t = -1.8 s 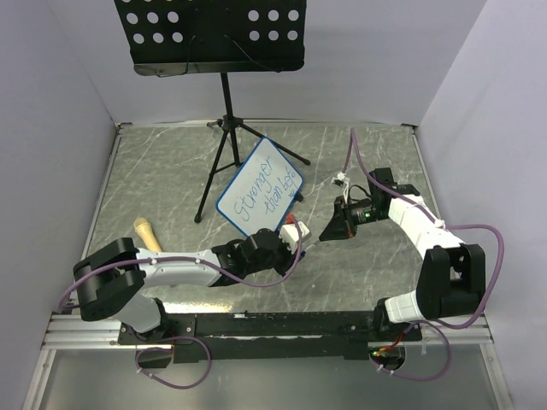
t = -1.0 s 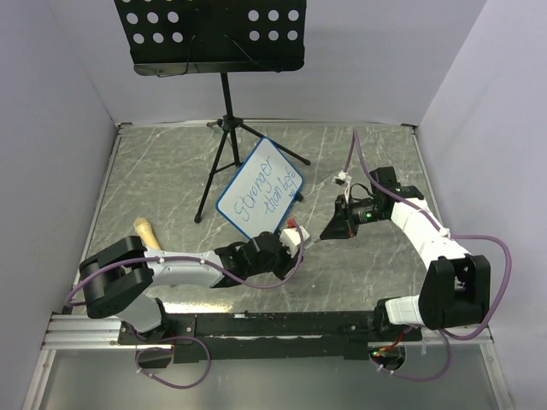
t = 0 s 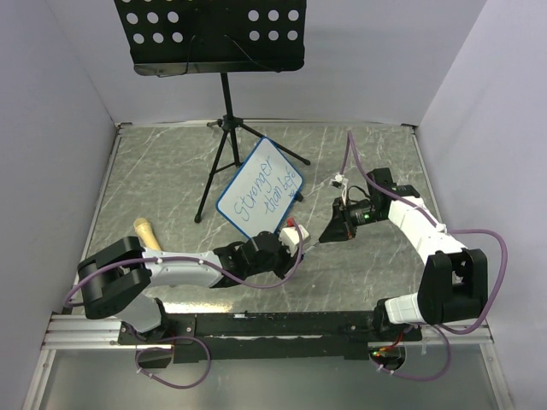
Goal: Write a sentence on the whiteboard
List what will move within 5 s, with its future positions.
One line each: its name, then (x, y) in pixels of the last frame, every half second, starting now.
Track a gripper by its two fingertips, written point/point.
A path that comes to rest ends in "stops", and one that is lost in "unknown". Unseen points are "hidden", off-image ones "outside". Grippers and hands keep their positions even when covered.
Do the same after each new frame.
white marker pen: (319, 243) (318, 243) (318, 244) (320, 243) (321, 242) (325, 242) (326, 240) (320, 235) (319, 240) (341, 219) (363, 196)
blue marker cap: (303, 255) (303, 256) (305, 255) (307, 255) (311, 252) (318, 251) (321, 248) (312, 240) (305, 239) (328, 213) (352, 186)
robot's left gripper: (299, 259)/(300, 260) (300, 259)/(301, 260) (304, 256)/(305, 257) (310, 251)/(310, 251) (303, 249)/(306, 252) (252, 227)/(275, 243) (228, 231)/(251, 241) (226, 233)/(249, 243) (225, 233)/(248, 243) (225, 234)/(248, 244) (201, 224)/(226, 226)
robot's right gripper: (319, 240)/(320, 239) (318, 241)/(319, 240) (315, 244)/(316, 243) (315, 245)/(316, 244) (318, 241)/(319, 239) (324, 242)/(325, 240) (323, 243)/(324, 240) (317, 237)/(318, 234) (319, 249)/(320, 247) (348, 219)/(350, 218) (360, 203)/(366, 201)

